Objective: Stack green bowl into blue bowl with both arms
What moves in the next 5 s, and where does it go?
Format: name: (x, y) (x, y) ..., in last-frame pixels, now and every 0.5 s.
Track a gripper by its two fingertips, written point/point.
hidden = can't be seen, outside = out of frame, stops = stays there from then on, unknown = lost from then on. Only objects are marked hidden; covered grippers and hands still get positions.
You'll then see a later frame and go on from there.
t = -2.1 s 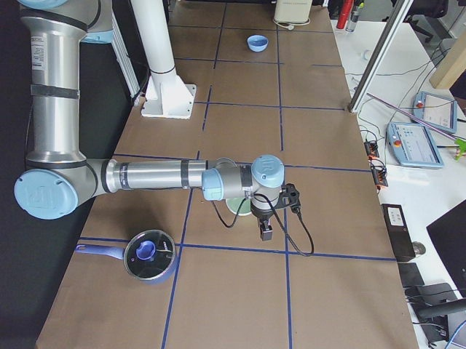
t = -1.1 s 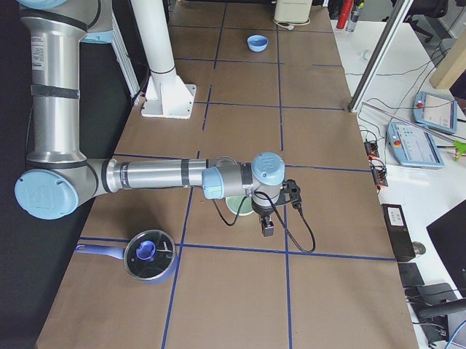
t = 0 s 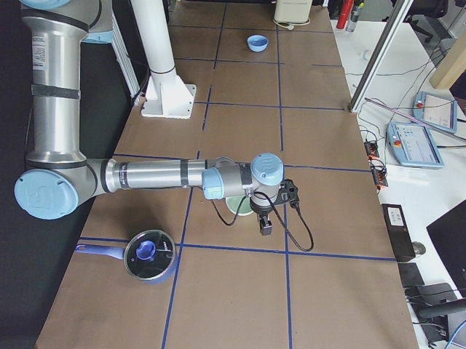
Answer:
blue bowl: (257, 43) (257, 43) (257, 43) (257, 43) (260, 56) (264, 78) (265, 94) (262, 98) stops
robot's left gripper: (262, 0)/(260, 6) (258, 16)/(258, 22) (257, 34)/(258, 39) (259, 43)/(259, 47) (266, 52)/(266, 52) (267, 76)/(267, 76) (262, 94)/(263, 94) (261, 96)/(261, 97) (264, 83)/(267, 87) (267, 70)/(271, 73) (267, 70)/(271, 73)
robot's right gripper: (257, 208)/(263, 231) (256, 205)/(263, 228) (255, 204)/(262, 226) (254, 204)/(261, 226) (254, 204)/(262, 226) (255, 203)/(262, 225) (254, 202)/(261, 225) (254, 203)/(261, 225) (253, 199)/(259, 222) (243, 203)/(246, 224) (241, 206)/(243, 225)

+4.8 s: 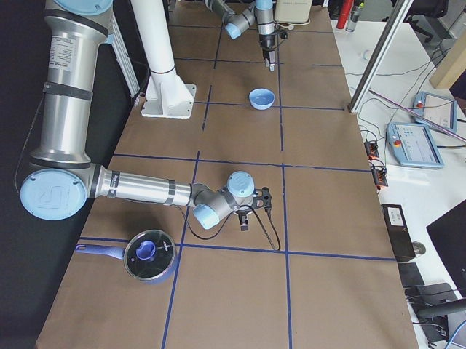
green bowl: hidden hidden (248, 132) (252, 117) (257, 98) (261, 90) (262, 94) stops
robot's left gripper: (267, 70)/(271, 73) (267, 69)/(271, 73) (268, 61)/(273, 63) (269, 44)/(274, 45) (269, 43)/(274, 43) (269, 43)/(274, 44) (269, 44)/(274, 44) (267, 43)/(271, 44) (262, 31)/(263, 34) (264, 6)/(262, 11) outside
robot's right gripper: (242, 205)/(244, 225) (242, 207)/(243, 217) (250, 165)/(250, 166) (252, 106)/(252, 107) (252, 94)/(252, 94) (256, 97)/(256, 98) (258, 99)/(255, 104) (263, 94)/(256, 108) (279, 128)/(275, 146) (274, 186)/(278, 208) (259, 210)/(265, 235)

